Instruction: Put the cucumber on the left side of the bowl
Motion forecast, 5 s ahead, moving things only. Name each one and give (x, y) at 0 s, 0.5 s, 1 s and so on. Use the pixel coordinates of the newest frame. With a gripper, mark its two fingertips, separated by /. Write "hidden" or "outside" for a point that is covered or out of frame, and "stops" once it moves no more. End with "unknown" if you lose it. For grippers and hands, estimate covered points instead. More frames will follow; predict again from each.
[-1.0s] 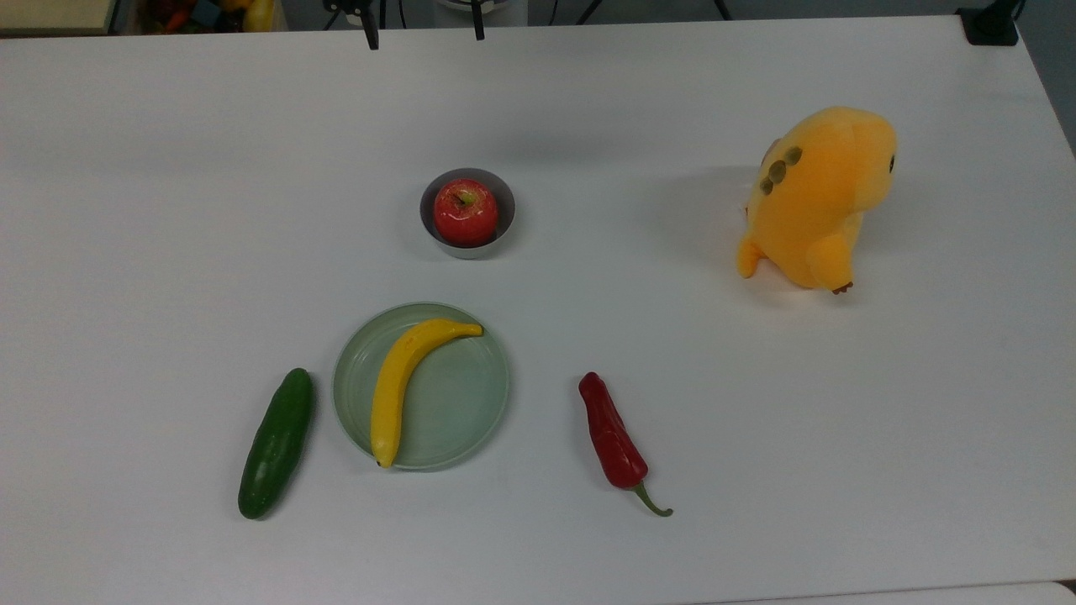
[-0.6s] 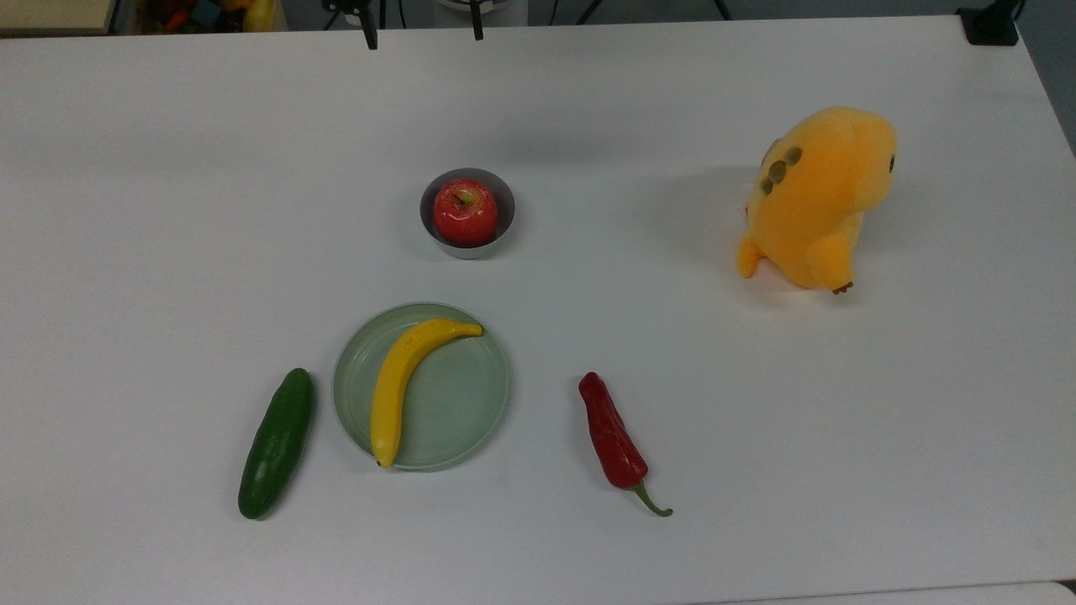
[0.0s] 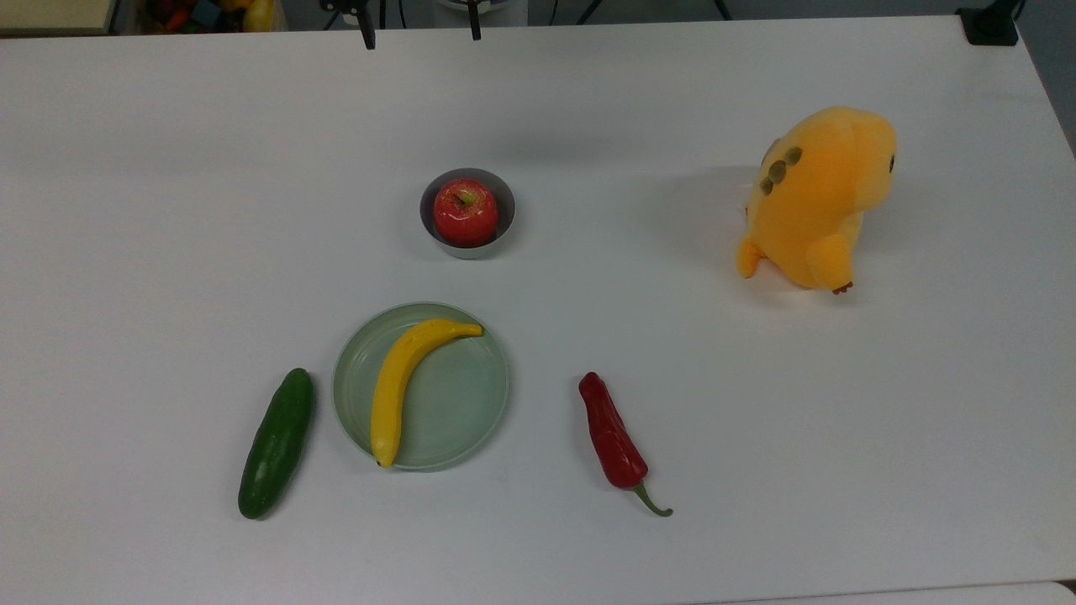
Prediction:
gripper: (375, 43)/(470, 35) (373, 45)/(468, 37) (380, 94)/(472, 86) (392, 141)/(481, 133) (394, 168)/(484, 160) (311, 257)/(399, 261) (228, 323)/(308, 342) (207, 372)/(281, 395) (218, 406)/(291, 429) (244, 422)/(302, 439) (260, 430)/(298, 441)

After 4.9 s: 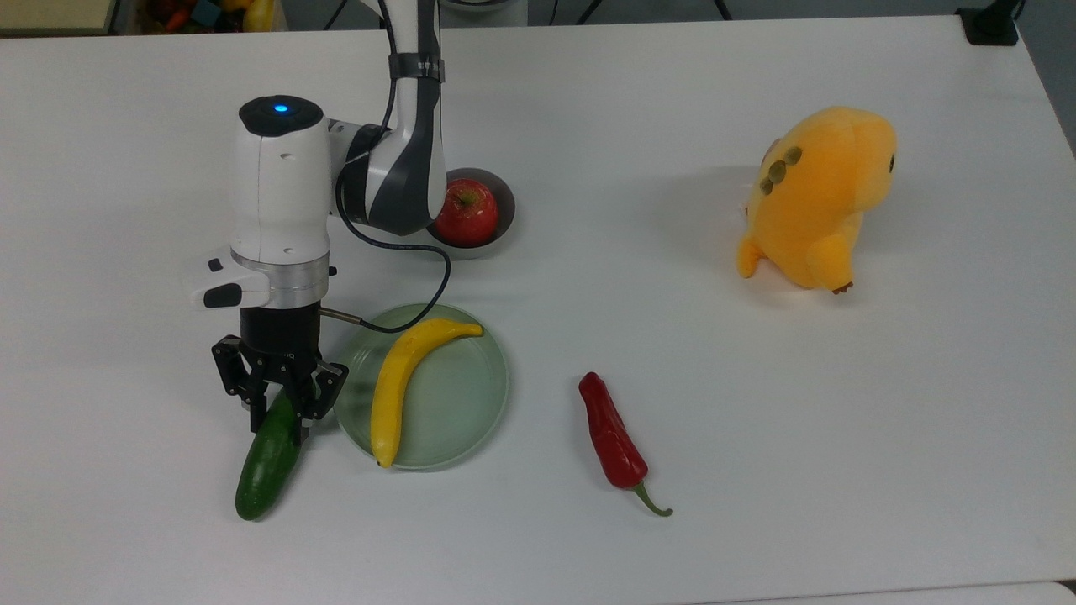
green cucumber: (274, 447) (251, 422) (313, 313) (425, 201) (520, 147) (567, 176) (560, 212) (543, 220) stops
gripper: (262, 431)/(299, 441) (237, 407)/(277, 419) (295, 288)/(337, 297) (411, 151)/(454, 150) (500, 116)/(539, 107) (554, 169)/(591, 161) (537, 200)/(573, 195) (513, 204)/(559, 200) (502, 202)/(574, 197) (499, 140)/(581, 143) (458, 15)/(548, 27)

